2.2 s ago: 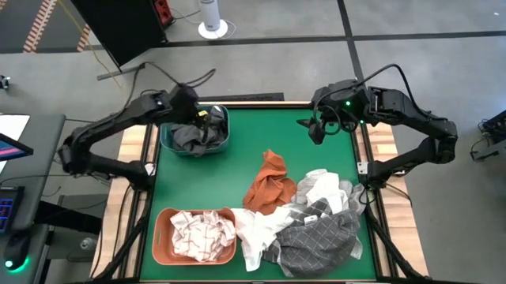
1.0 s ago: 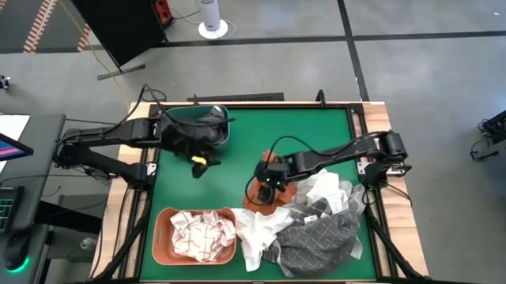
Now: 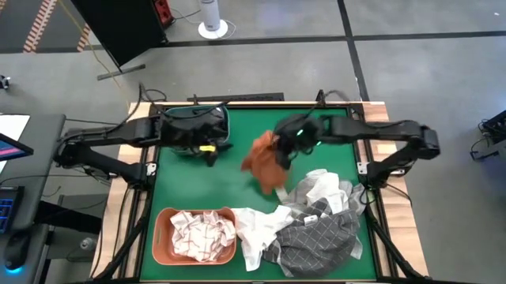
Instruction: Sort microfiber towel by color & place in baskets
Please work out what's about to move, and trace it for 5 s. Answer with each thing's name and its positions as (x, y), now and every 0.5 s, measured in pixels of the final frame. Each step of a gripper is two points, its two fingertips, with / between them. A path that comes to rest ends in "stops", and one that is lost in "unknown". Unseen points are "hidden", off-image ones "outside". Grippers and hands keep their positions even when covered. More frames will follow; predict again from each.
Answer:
orange towel: (266, 162) (281, 147) (281, 135) (256, 126) (236, 126) (218, 131) (201, 137) (196, 137) stops
robot's left gripper: (229, 136)/(233, 146) (268, 126)/(275, 138) (292, 108)/(300, 123) (279, 120)/(280, 120) (218, 102)/(218, 102) (206, 114)/(206, 114) (199, 135)/(199, 135) (199, 136)/(200, 136) (199, 130)/(208, 132) (196, 114)/(207, 121) (193, 134)/(199, 145)
robot's right gripper: (268, 148)/(268, 148) (284, 124)/(284, 124) (287, 122)/(287, 120) (285, 116)/(287, 112) (284, 121)/(288, 115) (281, 130)/(285, 123) (289, 141)/(291, 134) (289, 142)/(292, 134) (289, 140)/(292, 133) (289, 139)/(292, 131) (289, 134)/(293, 127)

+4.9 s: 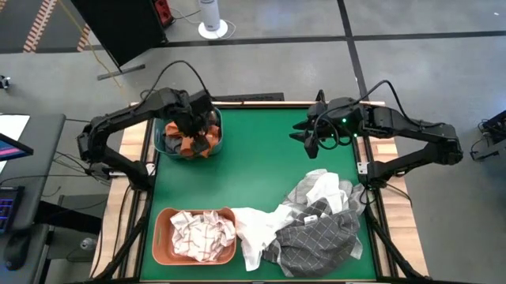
orange towel: (193, 137) (193, 137) (197, 131) (197, 128) stops
white towel: (258, 231) (258, 231) (258, 231) (258, 231) (258, 231) (258, 231) (257, 231) (258, 220) (261, 169) (263, 130) (264, 137)
robot's left gripper: (198, 135)/(203, 145) (188, 138)/(195, 149) (184, 130)/(194, 137) (188, 133)/(199, 137) (187, 119)/(198, 124) (196, 109)/(206, 117) (204, 110)/(211, 122) (200, 116)/(206, 129) (217, 135)/(220, 148) (232, 125)/(234, 139) (257, 118)/(262, 131)
robot's right gripper: (289, 135)/(293, 128) (290, 133)/(293, 125) (289, 140)/(292, 132) (289, 142)/(292, 134) (288, 153)/(291, 145) (289, 205)/(290, 193) (282, 223)/(285, 209) (283, 210)/(284, 210) (270, 159)/(271, 159) (272, 117)/(273, 117) (266, 112)/(266, 112)

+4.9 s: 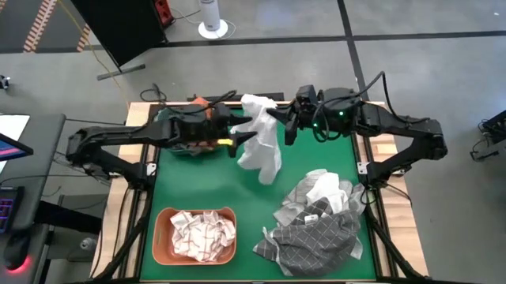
white towel: (260, 138) (277, 131) (270, 125) (223, 143) (175, 160) (183, 200) (198, 219) (198, 228) (201, 232) stops
robot's left gripper: (252, 120)/(257, 133) (275, 108)/(282, 124) (278, 107)/(279, 110) (245, 110)/(245, 110) (184, 146)/(184, 146) (184, 201)/(184, 201) (194, 213)/(194, 213) (192, 234)/(192, 234) (199, 245)/(199, 245) (201, 239)/(204, 243) (197, 238)/(204, 249)
robot's right gripper: (267, 111)/(268, 111) (265, 118)/(265, 118) (265, 134)/(266, 130) (269, 153)/(272, 141) (272, 139)/(277, 129) (273, 131)/(279, 123) (273, 147)/(279, 139) (288, 172)/(293, 160) (290, 183)/(293, 169) (292, 187)/(294, 172) (291, 187)/(293, 173)

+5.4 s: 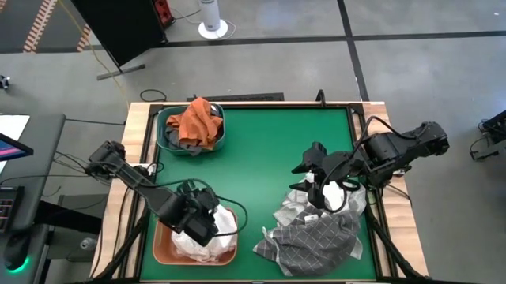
dark gray checked towel: (311, 241) (311, 241) (311, 241) (311, 241) (311, 241) (311, 241) (311, 241) (311, 241) (311, 241) (309, 240) (302, 223)
robot's left gripper: (206, 201)/(212, 213) (210, 224)/(216, 234) (212, 220)/(218, 230) (186, 215)/(195, 222) (180, 222)/(188, 231) (182, 226)/(190, 235) (195, 211)/(205, 217) (234, 182)/(240, 190) (240, 168)/(246, 174) (243, 167)/(249, 173) (247, 171)/(252, 178)
robot's right gripper: (290, 187)/(293, 173) (290, 187)/(293, 173) (291, 187)/(293, 173) (291, 187)/(293, 173) (291, 187)/(293, 172) (291, 187)/(293, 172) (293, 187)/(295, 172) (318, 219)/(314, 203) (340, 242)/(334, 226) (336, 226)/(335, 220) (321, 208)/(321, 208)

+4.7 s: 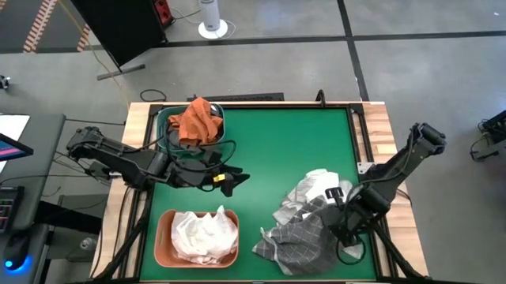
dark gray checked towel: (306, 239) (298, 209) (283, 177) (279, 174) (280, 164) (251, 145) (214, 124) (178, 103) (188, 96) (209, 93) (224, 98)
robot's left gripper: (244, 169)/(250, 175) (252, 162)/(255, 172) (252, 139)/(257, 150) (263, 138)/(270, 154) (280, 141)/(287, 157) (274, 123)/(274, 123) (209, 77)/(209, 77) (161, 71)/(161, 71) (132, 66)/(132, 66) (201, 62)/(201, 62) (226, 55)/(226, 55)
robot's right gripper: (330, 222)/(330, 222) (309, 178)/(309, 178) (292, 137)/(292, 137) (273, 145)/(273, 145) (268, 133)/(268, 133) (272, 156)/(273, 147) (288, 167)/(291, 152) (290, 167)/(293, 154) (290, 165)/(293, 151) (286, 164)/(289, 150) (286, 170)/(289, 157)

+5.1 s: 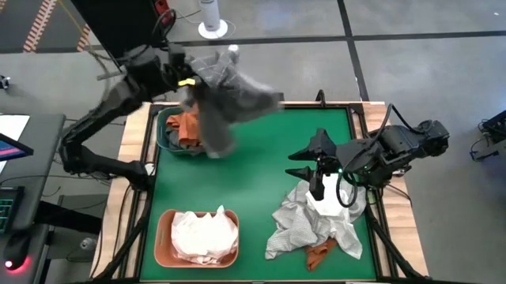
dark gray checked towel: (226, 99) (183, 108) (181, 129) (185, 135) (184, 139) (187, 141) stops
robot's left gripper: (221, 61)/(221, 61) (188, 68)/(188, 68) (180, 101)/(180, 101) (189, 115)/(189, 115) (188, 123)/(188, 124) (197, 136)/(198, 136) (194, 123)/(203, 129) (191, 100)/(202, 108) (198, 120)/(207, 129) (178, 137)/(186, 147) (190, 138)/(198, 147)
robot's right gripper: (286, 171)/(289, 158) (287, 169)/(290, 157) (287, 170)/(290, 157) (288, 174)/(292, 162) (289, 170)/(293, 158) (291, 170)/(295, 158) (291, 171)/(295, 159) (291, 171)/(295, 159) (292, 172)/(296, 160) (294, 175)/(297, 162) (294, 177)/(298, 164)

